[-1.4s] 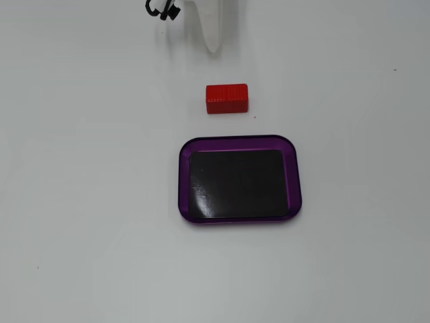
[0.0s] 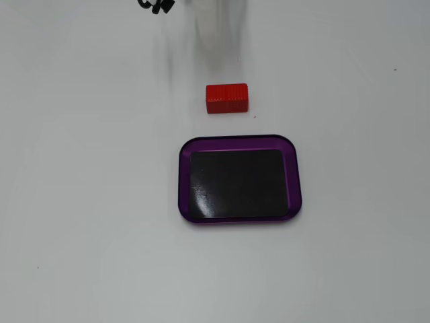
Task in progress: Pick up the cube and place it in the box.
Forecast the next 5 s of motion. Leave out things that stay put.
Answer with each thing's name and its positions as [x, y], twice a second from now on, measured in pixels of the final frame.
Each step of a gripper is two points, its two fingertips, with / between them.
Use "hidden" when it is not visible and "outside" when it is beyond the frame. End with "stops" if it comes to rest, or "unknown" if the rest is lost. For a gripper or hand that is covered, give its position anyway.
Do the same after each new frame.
red block: [227, 99] [227, 99] [227, 99] [228, 91] [234, 60] [241, 76] [267, 149] [267, 182] [260, 210] stops
white gripper: [209, 48]/[210, 47] [223, 104]/[223, 84] [223, 114]/[224, 92] [225, 110]/[225, 91] [234, 76]/[233, 63] [242, 91]/[241, 78] [270, 166]/[266, 147] [274, 159]/[267, 135] [275, 118]/[269, 102] outside outside

